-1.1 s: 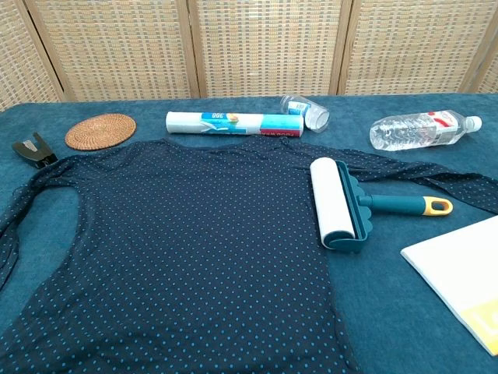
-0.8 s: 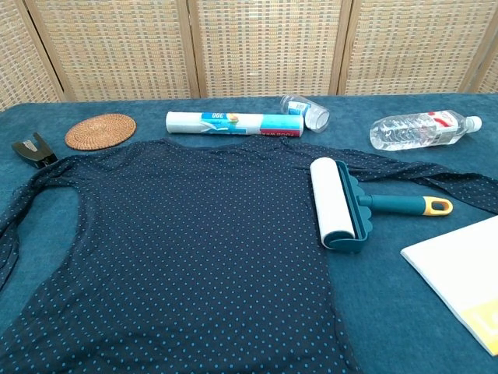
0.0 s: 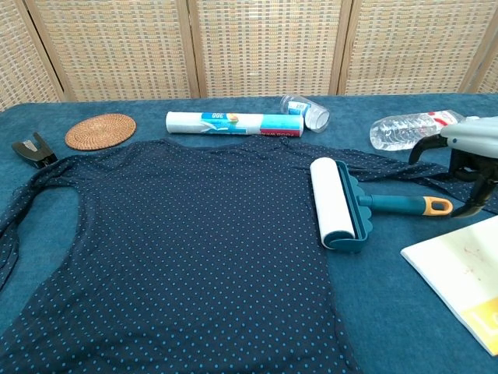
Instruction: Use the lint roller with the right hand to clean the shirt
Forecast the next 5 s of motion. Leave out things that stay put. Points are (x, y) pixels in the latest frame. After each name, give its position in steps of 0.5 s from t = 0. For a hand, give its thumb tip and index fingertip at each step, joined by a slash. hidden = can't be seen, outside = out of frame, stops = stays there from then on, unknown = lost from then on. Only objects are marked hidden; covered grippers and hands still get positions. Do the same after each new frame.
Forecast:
teal lint roller with white roll: (360, 205) (360, 205) (360, 205) (356, 197) (331, 178) (292, 180) (255, 205) (211, 256) (228, 247) (288, 191) (266, 209)
five-fingered robot hand: (453, 216)/(412, 163) (427, 219)/(401, 185) (424, 216)/(401, 194) (411, 203)/(396, 180) (387, 162)/(371, 145) (344, 145)/(320, 133) (311, 168)/(285, 156) (266, 209)/(241, 199) (272, 198)/(249, 191) (318, 149)/(297, 142) (290, 164)/(270, 157)

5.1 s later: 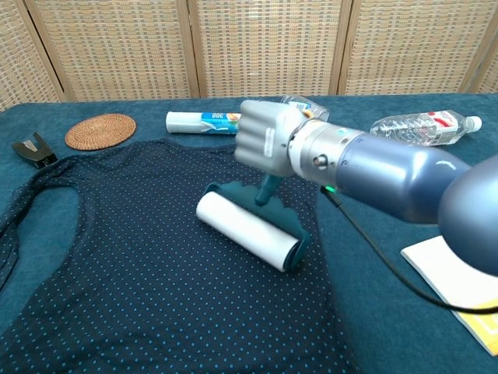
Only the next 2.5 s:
teal lint roller with white roll: (258, 217) (230, 246) (275, 202) (299, 184) (313, 178) (313, 178)
five-fingered robot hand: (281, 171)/(261, 164) (252, 200)/(230, 192) (298, 161)/(277, 154) (344, 134)/(294, 113) (385, 114)/(299, 74) (468, 62)/(450, 48)

